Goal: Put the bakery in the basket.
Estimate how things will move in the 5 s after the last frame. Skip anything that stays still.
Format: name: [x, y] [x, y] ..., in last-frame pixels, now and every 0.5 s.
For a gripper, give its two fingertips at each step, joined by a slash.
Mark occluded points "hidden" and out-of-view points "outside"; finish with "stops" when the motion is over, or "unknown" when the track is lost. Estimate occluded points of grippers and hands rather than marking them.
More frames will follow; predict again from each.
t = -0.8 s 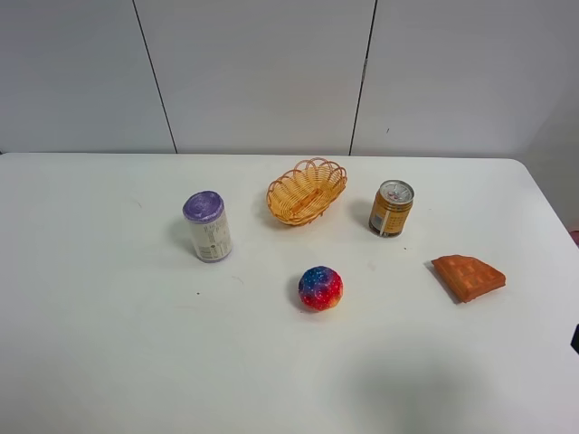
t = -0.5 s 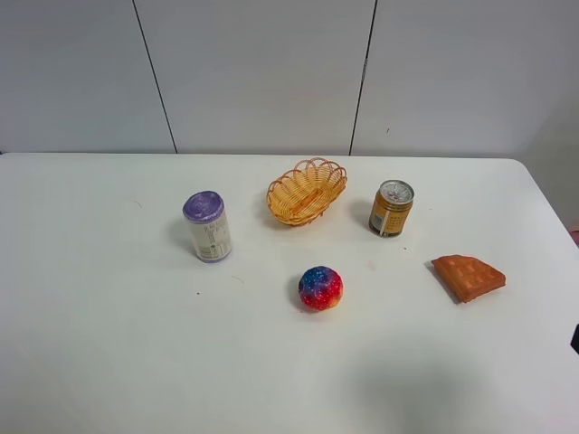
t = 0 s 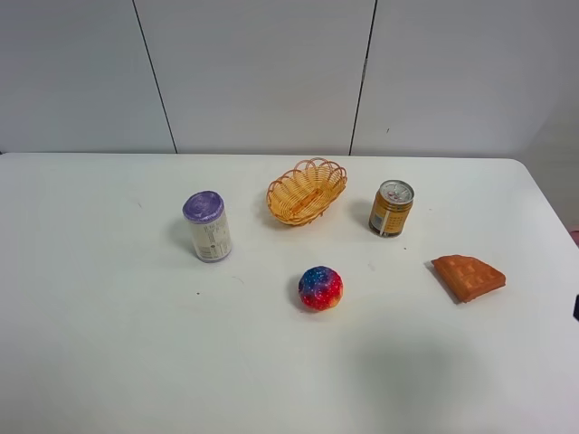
brown waffle wedge: [468, 277] [468, 277] [468, 277] [468, 277] [468, 277] [478, 240] [458, 209] [387, 199] [316, 189] [305, 190] [304, 192]
black robot gripper: outside outside [480, 236]/[505, 241] [459, 257]/[480, 256] [442, 286]/[460, 282] [453, 254]/[474, 251] [436, 223]/[456, 221] [367, 211]/[384, 207] [299, 198]/[312, 192] outside outside

